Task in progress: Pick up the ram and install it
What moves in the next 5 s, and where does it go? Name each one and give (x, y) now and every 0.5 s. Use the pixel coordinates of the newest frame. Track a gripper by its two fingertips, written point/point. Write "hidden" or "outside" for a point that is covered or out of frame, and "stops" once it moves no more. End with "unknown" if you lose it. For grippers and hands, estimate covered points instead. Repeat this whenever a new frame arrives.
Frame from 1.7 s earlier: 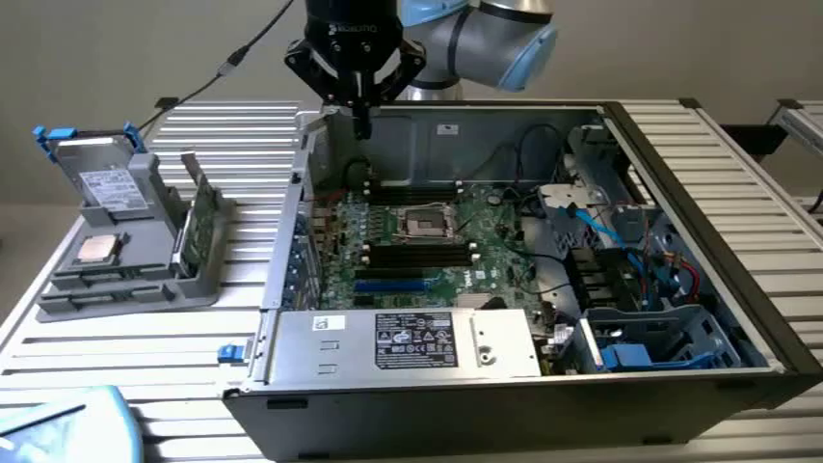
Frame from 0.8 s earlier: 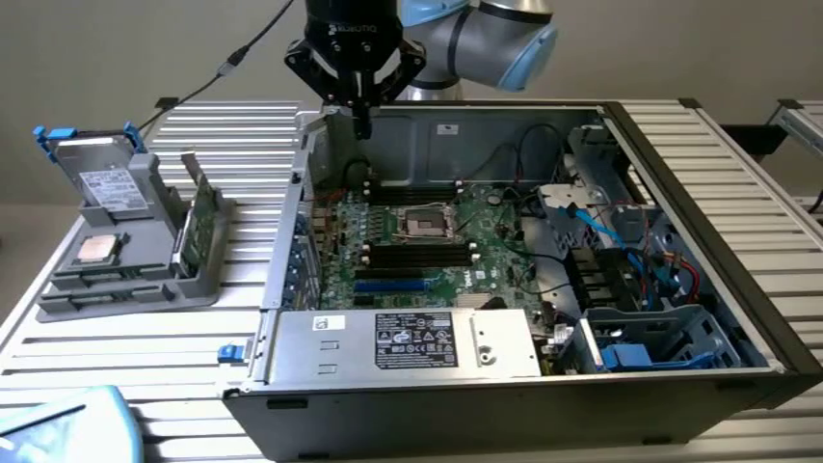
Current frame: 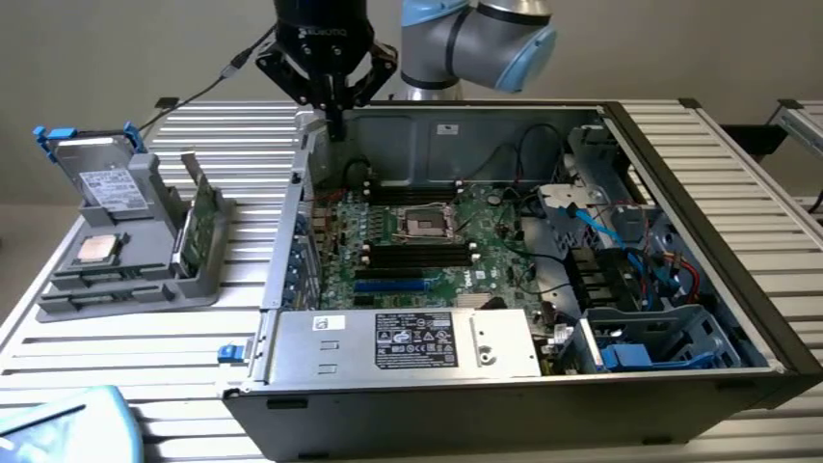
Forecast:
gripper: (343, 134)/(342, 134) (316, 138)/(316, 138) (295, 144)/(295, 144) (275, 151)/(274, 151) (254, 152)/(253, 152) (232, 152)/(232, 152) (214, 152)/(213, 152) (192, 152)/(192, 152) (171, 152)/(170, 152) (149, 153)/(148, 153) (127, 153)/(126, 153)

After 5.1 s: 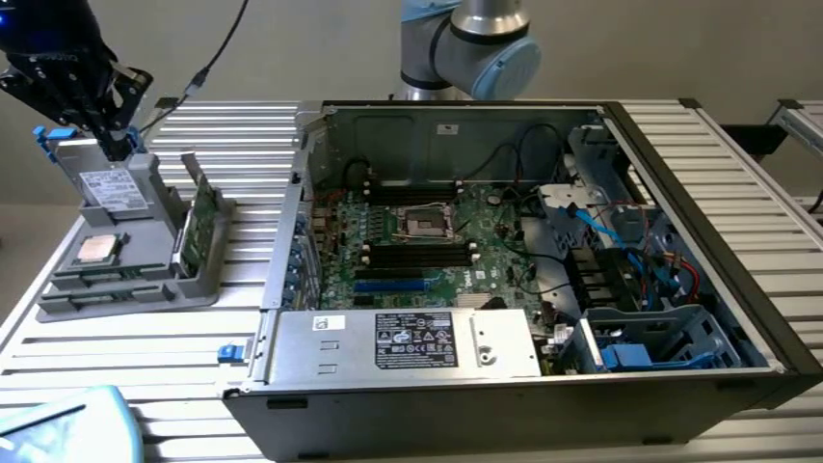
gripper: (122, 153)/(121, 153) (101, 153)/(100, 153) (82, 154)/(81, 154) (68, 157)/(67, 157) stops

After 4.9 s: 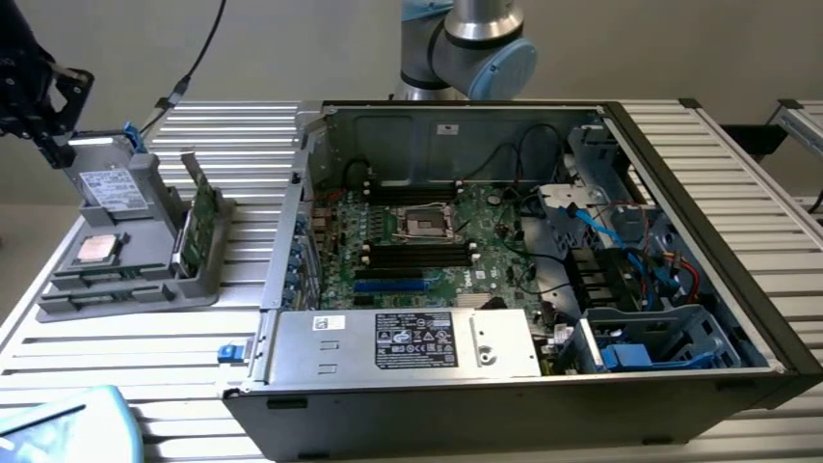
gripper: (66, 159)/(65, 159) (65, 161)/(65, 161) (65, 162)/(64, 162) (65, 163)/(64, 163) (64, 165)/(64, 165) (65, 167)/(64, 167) (66, 170)/(65, 170) (66, 172)/(66, 172) stops

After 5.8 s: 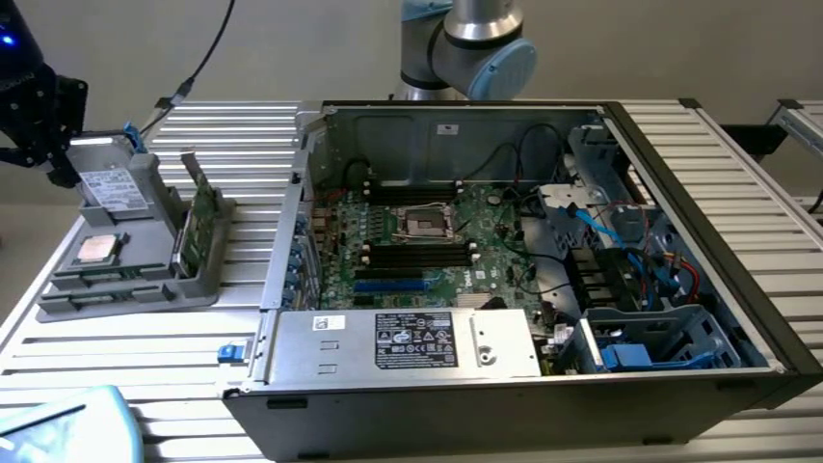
gripper: (68, 181)/(68, 181) (69, 182)/(68, 182) (69, 184)/(69, 184) (70, 185)/(70, 186) (71, 187)/(71, 188) (71, 188)/(71, 188) (70, 188)/(70, 188) (71, 186)/(69, 191) (71, 184)/(67, 193) (71, 184)/(66, 193) (68, 183)/(61, 197)

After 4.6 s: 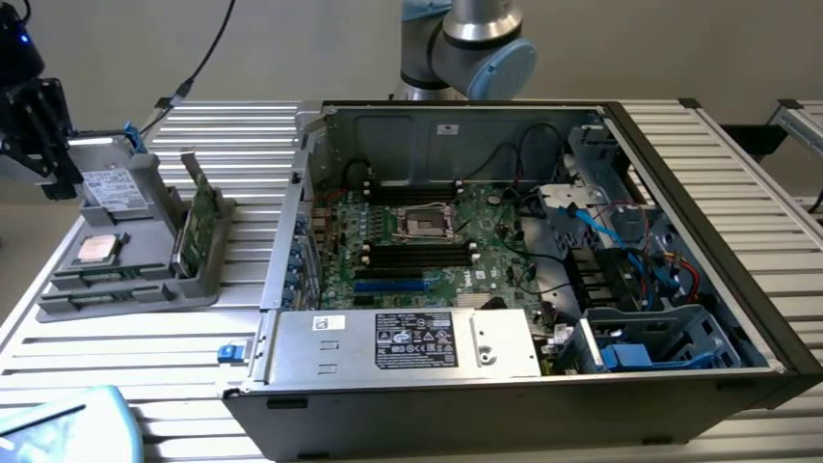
gripper: (71, 184)/(66, 193) (66, 185)/(59, 199) (61, 197)/(53, 212) (64, 205)/(56, 221) (66, 214)/(60, 229) (69, 222)/(63, 238) (73, 229)/(67, 245) (79, 234)/(73, 250) (86, 241)/(80, 257) (90, 246)/(85, 262) (94, 252)/(88, 268)

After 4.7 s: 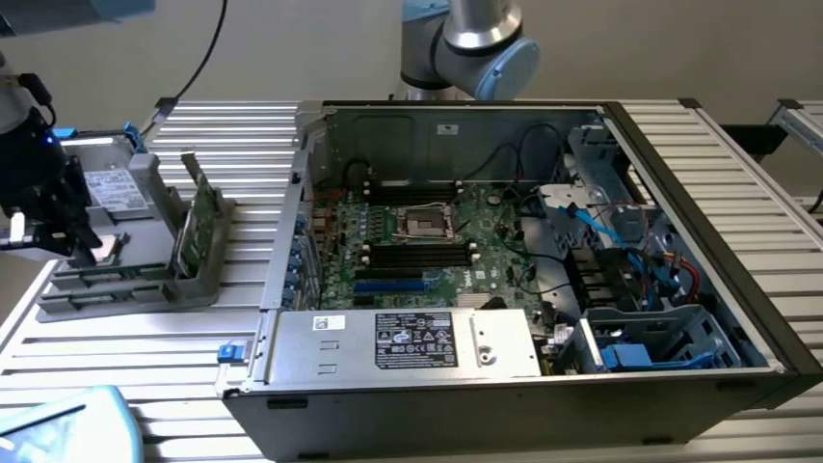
gripper: (91, 248)/(86, 265) (95, 254)/(90, 271) (98, 260)/(93, 276) (102, 265)/(97, 282) (105, 271)/(100, 287) (110, 276)/(105, 292) (116, 281)/(112, 297) stops

